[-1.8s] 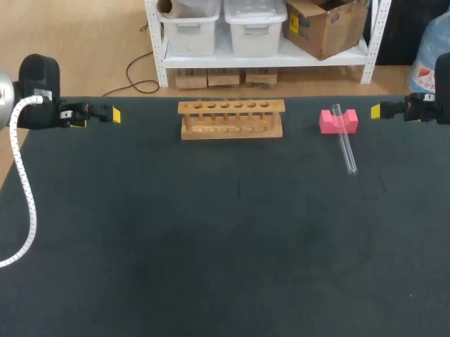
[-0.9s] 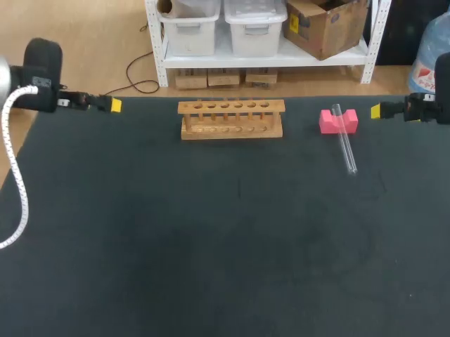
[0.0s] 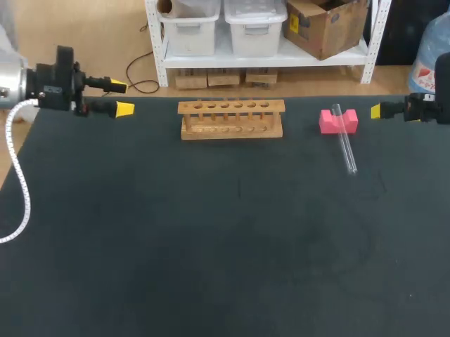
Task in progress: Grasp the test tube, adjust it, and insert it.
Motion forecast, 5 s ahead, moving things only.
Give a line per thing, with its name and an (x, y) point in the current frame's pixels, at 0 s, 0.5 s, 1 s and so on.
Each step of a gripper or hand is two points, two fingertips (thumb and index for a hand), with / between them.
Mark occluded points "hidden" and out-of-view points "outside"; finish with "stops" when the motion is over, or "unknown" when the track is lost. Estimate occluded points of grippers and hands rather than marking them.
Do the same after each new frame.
left gripper: (134, 109)/(127, 88) (141, 109)/(139, 90) (145, 109)/(147, 90) stops
right gripper: (372, 112)/(406, 118) (372, 112)/(406, 118) (372, 112)/(406, 118) (373, 113)/(407, 118) (371, 120)/(404, 123) (360, 121)/(394, 122) (344, 128)/(377, 126) (333, 136)/(364, 130) (327, 139)/(358, 133) (325, 140)/(356, 134) (325, 142)/(356, 136)

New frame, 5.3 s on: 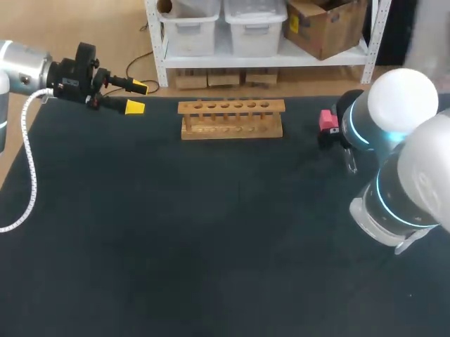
clear glass test tube: (345, 139) (345, 139) (344, 139) (344, 138) (344, 137) (343, 135) (339, 130) (317, 116) (289, 111) (272, 112) (264, 118)
right gripper: (324, 143)/(356, 137) (326, 142)/(358, 137) (332, 142)/(355, 138) (340, 141)/(349, 139) (339, 140)/(349, 138) (339, 137)/(348, 135) (335, 131)/(344, 129) (313, 119)/(322, 118) (285, 115)/(294, 114) (267, 117)/(277, 115) (259, 121)/(268, 120)

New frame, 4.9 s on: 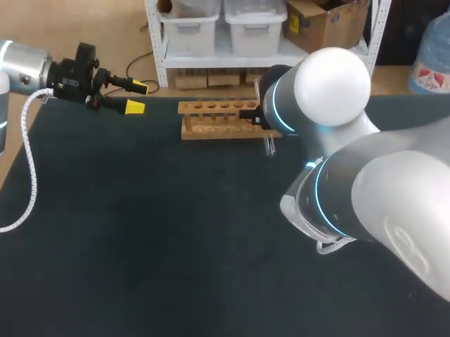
clear glass test tube: (264, 117) (260, 119) (260, 120) (260, 118) (259, 119) (261, 118) (271, 111) (280, 107) (287, 107) (290, 107) (291, 105)
right gripper: (260, 121)/(269, 119) (256, 123)/(265, 121) (256, 124)/(265, 123) (255, 123)/(264, 122) (255, 125)/(264, 125) (257, 125)/(267, 125) (266, 118)/(276, 117) (276, 113)/(285, 112) (283, 112)/(292, 112) (286, 113)/(296, 112) (287, 113)/(297, 112)
human hand: outside outside outside outside outside outside outside outside (292, 90)/(276, 107) (289, 89)/(272, 110) (304, 91)/(292, 111)

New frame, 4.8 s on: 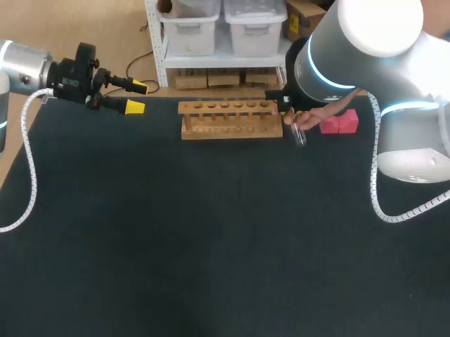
clear glass test tube: (291, 105) (291, 105) (280, 107) (269, 109) (262, 110) (260, 111) (261, 113) (261, 117) (261, 121) (266, 116) (274, 112)
right gripper: (287, 113)/(297, 112) (287, 113)/(297, 112) (277, 115)/(287, 114) (267, 116)/(276, 115) (260, 118)/(269, 117) (258, 119)/(267, 117) (259, 121)/(268, 120) (258, 124)/(268, 122) (257, 127)/(267, 125) (263, 123)/(273, 122) (270, 117)/(280, 117)
human hand: (287, 87)/(273, 111) (330, 97)/(321, 112) outside outside outside outside outside outside outside outside outside

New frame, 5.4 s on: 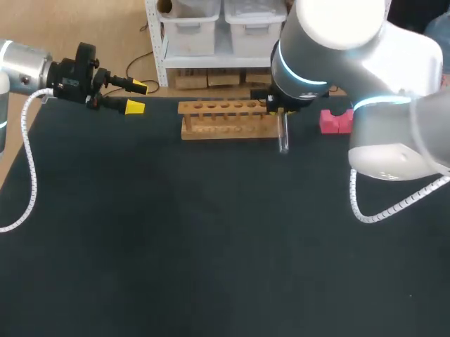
clear glass test tube: (280, 108) (281, 109) (280, 106) (280, 104) (280, 104) (280, 104) (275, 106) (263, 107) (255, 110) (255, 115) (257, 120)
right gripper: (276, 113)/(285, 112) (277, 114)/(287, 113) (277, 114)/(287, 113) (277, 114)/(288, 113) (277, 114)/(288, 113) (277, 114)/(288, 113) (272, 115)/(283, 114) (260, 115)/(269, 114) (252, 117)/(261, 116) (252, 121)/(261, 120) (253, 125)/(262, 124)
human hand: outside outside (295, 91)/(280, 108) (296, 94)/(282, 112) (320, 98)/(309, 115) outside outside outside outside outside outside

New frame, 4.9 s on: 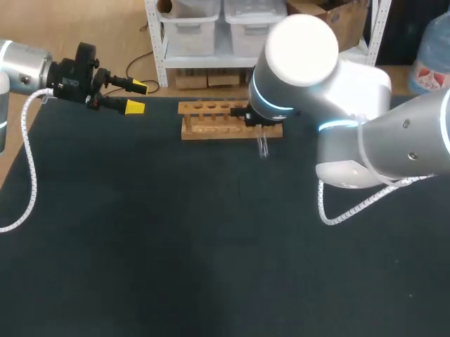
clear glass test tube: (257, 119) (258, 124) (257, 125) (259, 115) (265, 110) (274, 110) (278, 110) (277, 106) (274, 85) (272, 64) (269, 48)
right gripper: (253, 124)/(262, 124) (254, 128)/(263, 127) (253, 129)/(262, 128) (255, 120)/(264, 119) (261, 113)/(271, 112) (270, 113)/(280, 113) (274, 114)/(284, 114) (273, 111)/(283, 111) (270, 91)/(280, 91) (267, 72)/(277, 72) (264, 56)/(274, 56)

